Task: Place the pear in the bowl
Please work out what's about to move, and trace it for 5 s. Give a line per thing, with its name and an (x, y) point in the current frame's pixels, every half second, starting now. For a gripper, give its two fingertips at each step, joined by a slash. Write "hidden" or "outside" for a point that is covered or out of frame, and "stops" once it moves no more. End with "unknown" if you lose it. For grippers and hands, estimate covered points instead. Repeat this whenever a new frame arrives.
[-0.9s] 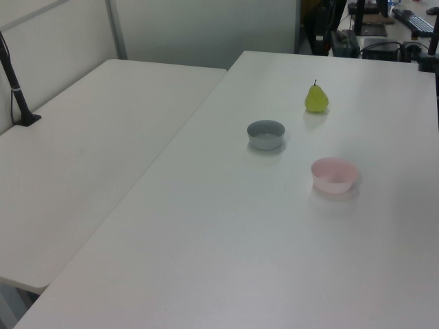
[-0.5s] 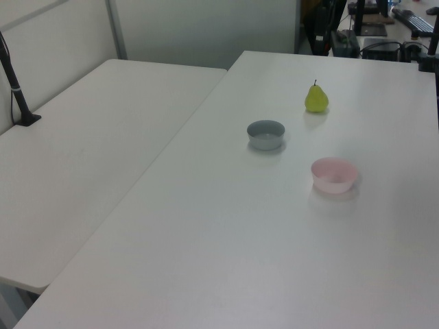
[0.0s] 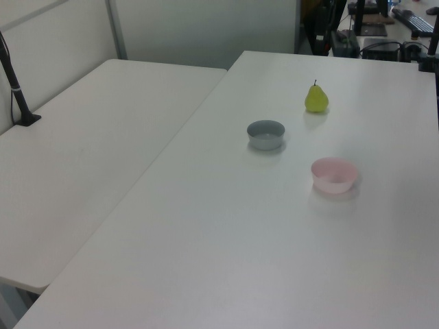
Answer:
green pear: (316, 100) (316, 100) (316, 100) (316, 100) (316, 100) (316, 100) (316, 97) (318, 78) (324, 61) (329, 49) (336, 63)
gripper: (324, 39)/(319, 49) (328, 32)/(330, 43) (333, 35)/(337, 47) (329, 52)/(328, 64) (324, 79)/(320, 92) (319, 94)/(316, 106) (319, 96)/(316, 106) (321, 78)/(318, 87) (326, 60)/(324, 69) (332, 48)/(329, 57) (338, 62)/(337, 70)

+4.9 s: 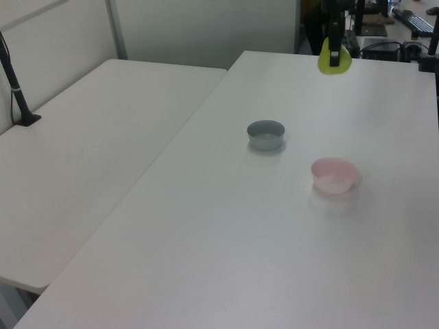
green pear: (334, 57) (346, 99) (334, 136) (327, 158) (331, 166) (333, 167) (338, 172) stops
gripper: (336, 58)/(334, 66) (346, 100)/(348, 109) (337, 133)/(338, 145) (327, 155)/(328, 168) (330, 162)/(332, 176) (331, 162)/(334, 177) (330, 155)/(333, 173) (325, 122)/(324, 139) (324, 68)/(319, 82) (325, 42)/(320, 55) (331, 25)/(323, 34)

